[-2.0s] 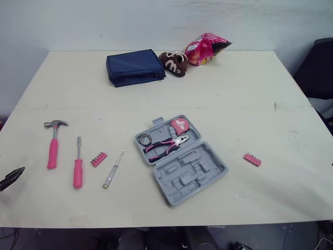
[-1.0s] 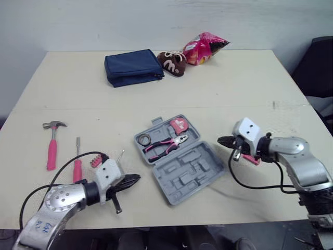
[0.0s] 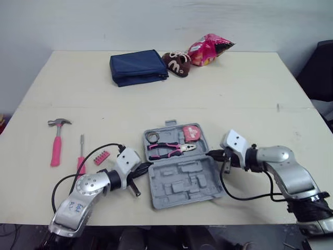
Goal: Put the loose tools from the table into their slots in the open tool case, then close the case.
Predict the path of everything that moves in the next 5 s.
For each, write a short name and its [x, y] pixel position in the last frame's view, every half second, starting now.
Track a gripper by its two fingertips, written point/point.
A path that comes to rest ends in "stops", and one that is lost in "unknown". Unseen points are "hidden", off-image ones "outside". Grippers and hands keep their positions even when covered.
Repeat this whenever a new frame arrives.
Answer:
clear tester screwdriver: [116, 168] [116, 168] [116, 168] [113, 170] [113, 170] [116, 168] [120, 167] [124, 161] [143, 147] [171, 162] [178, 164]
pink-handled hammer: [57, 142] [56, 143] [57, 142] [51, 146] [52, 145] [56, 143] [61, 141] stops
pink-handled screwdriver: [81, 161] [80, 162] [81, 161] [76, 165] [77, 165] [80, 162] [84, 160] [87, 159] [88, 159] [87, 159] [85, 159]
pink bit holder: [101, 158] [101, 158] [101, 158] [97, 161] [98, 161] [101, 158] [105, 157] [107, 157] hidden [108, 157] hidden
pink bit holder: [255, 161] hidden [255, 161] [252, 160] [252, 160] [255, 161] [258, 162] [260, 164] [262, 165] [260, 164] [259, 162]
left gripper: [152, 162]/[153, 164] [150, 157]/[151, 159] [80, 147]/[81, 149] outside [18, 156]/[41, 170] [92, 169]/[114, 183] [108, 168]/[133, 175] [120, 163]/[129, 165] [142, 147]/[145, 152] [171, 160]/[172, 166] [175, 162]/[177, 167]
right gripper: [207, 153]/[206, 154] [205, 157]/[204, 159] [263, 158]/[263, 161] [332, 159]/[326, 182] [276, 140]/[262, 169] [234, 143]/[230, 178] [231, 146]/[227, 181] [236, 147]/[231, 180] [248, 149]/[240, 181] [256, 155]/[246, 185] [258, 157]/[247, 187]

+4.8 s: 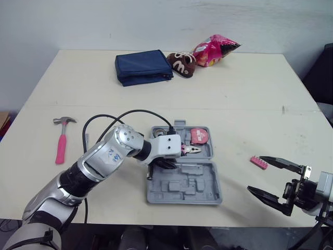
pink-handled hammer: [62, 140] [62, 140] [62, 140] [63, 140] [64, 141] [65, 142] [66, 143] [63, 143] [60, 145] stops
pink-handled screwdriver: [85, 159] [85, 159] [85, 159] [86, 159] [87, 160] [87, 161] [88, 161] [86, 162] [84, 164] stops
left gripper: [176, 162]/[177, 168] [174, 162]/[175, 167] [175, 160]/[177, 168] [178, 159]/[179, 164] [179, 159]/[180, 162] [179, 160]/[180, 163] [180, 161]/[180, 164] [145, 151]/[150, 160] [96, 135]/[107, 154] outside [7, 150]/[22, 158]
right gripper: [259, 157]/[247, 187] [258, 158]/[247, 188] [258, 158]/[246, 189] [258, 159]/[246, 191] [258, 160]/[246, 191] [258, 159]/[246, 190] [259, 159]/[246, 190] [280, 160]/[265, 189] [318, 166]/[307, 193] [326, 167]/[318, 193] [303, 154]/[287, 180]

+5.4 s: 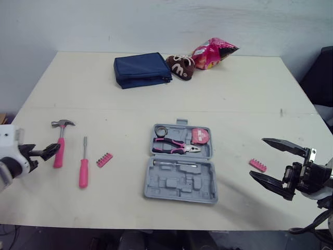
pink-handled hammer: [60, 143] [59, 144] [59, 146] [82, 146] [142, 141] [180, 172] stops
left gripper: [35, 145]/[60, 144] [53, 140]/[75, 141] [55, 141]/[71, 142] [80, 144]/[87, 146] [143, 137]/[143, 147] [180, 167]/[179, 177] [184, 166]/[184, 174] [183, 165]/[183, 175] [189, 158]/[187, 176] [190, 158]/[189, 174] [186, 168]/[186, 171]
right gripper: [262, 139]/[249, 172] [256, 139]/[243, 171] [256, 139]/[242, 172] [257, 141]/[244, 174] [260, 147]/[248, 180] [264, 161]/[253, 196] stops

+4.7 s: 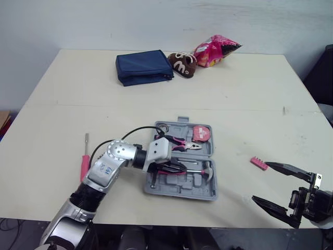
grey tool case: [182, 161] [182, 161] [180, 163] [178, 167] [178, 166] [178, 165] stops
clear tester screwdriver: [175, 161] [175, 161] [174, 163] [172, 167] [172, 167] [172, 166] [173, 166] [172, 166] [172, 165] stops
pink-handled hammer: [181, 171] [181, 171] [179, 173] [176, 177] [177, 177] [177, 177] [178, 177] [177, 177] [178, 176] stops
pink-handled screwdriver: [84, 160] [84, 160] [86, 162] [87, 168] [83, 168] [78, 169] [79, 168] [77, 169] [79, 167] stops
pink bit holder: [105, 157] [105, 157] [106, 159] [106, 165] [102, 165] [99, 165] [100, 164] [99, 164] [100, 163] [101, 162] [103, 161]
pink bit holder: [258, 163] [258, 163] [255, 164] [252, 168] [254, 166] [256, 165] [257, 166] [256, 165] stops
left gripper: [186, 167]/[186, 170] [186, 169]/[186, 171] [185, 171]/[185, 173] [174, 172]/[175, 176] [127, 150]/[135, 164] [62, 140]/[79, 157] [10, 169]/[30, 183] [54, 157]/[69, 177] [84, 153]/[99, 171] [93, 155]/[105, 169] [98, 157]/[108, 167]
right gripper: [264, 162]/[252, 197] [264, 163]/[252, 197] [265, 163]/[253, 197] [270, 163]/[257, 196] [292, 166]/[277, 196] [314, 167]/[298, 194] [322, 169]/[305, 193] [282, 161]/[269, 190] [258, 153]/[247, 185] [254, 152]/[243, 184] [254, 152]/[243, 184]

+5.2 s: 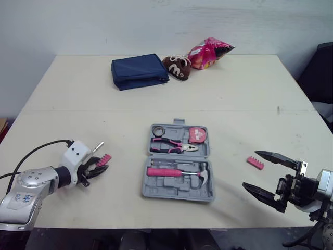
pink bit holder: [104, 160] [104, 158] [141, 179] [158, 182] [151, 181] [154, 181] [156, 181] stops
left gripper: [100, 158]/[109, 166] [102, 157]/[107, 162] [141, 173]/[140, 184] [158, 179]/[157, 187] [151, 178]/[150, 185] [155, 178]/[155, 185] [159, 178]/[159, 185] [159, 178]/[160, 185] [158, 178]/[158, 183] [156, 179]/[156, 182] [135, 169]/[139, 176]
right gripper: [254, 152]/[242, 184] [255, 153]/[242, 185] [253, 159]/[243, 193] [252, 163]/[242, 197] [251, 164]/[241, 197] [252, 164]/[241, 198] [252, 164]/[241, 198] [252, 163]/[241, 197] [252, 161]/[241, 195] [253, 160]/[240, 194] [270, 161]/[256, 193]

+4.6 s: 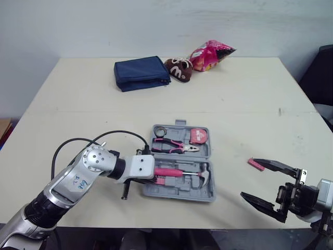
pink-handled screwdriver: [83, 165] [82, 165] [81, 166] [80, 167] [77, 169] stops
pink bit holder: [256, 165] [258, 166] [259, 167] [261, 169] [257, 166] [256, 165] [256, 164] [254, 163] [251, 162] [249, 161] [231, 166]
left gripper: [156, 179]/[156, 182] [130, 167]/[135, 175] [104, 154]/[113, 169] [79, 141]/[92, 162] [30, 155]/[50, 170] [65, 155]/[79, 177] [157, 148]/[157, 184] [158, 154]/[155, 192] [159, 157]/[154, 195] [159, 160]/[153, 199] [156, 163]/[150, 202]
right gripper: [253, 159]/[240, 193] [274, 162]/[259, 193] [296, 164]/[279, 193] [317, 166]/[298, 192] outside outside [270, 159]/[255, 174] [265, 161]/[253, 177] [259, 160]/[251, 173] [254, 158]/[248, 169] [234, 162]/[231, 172]

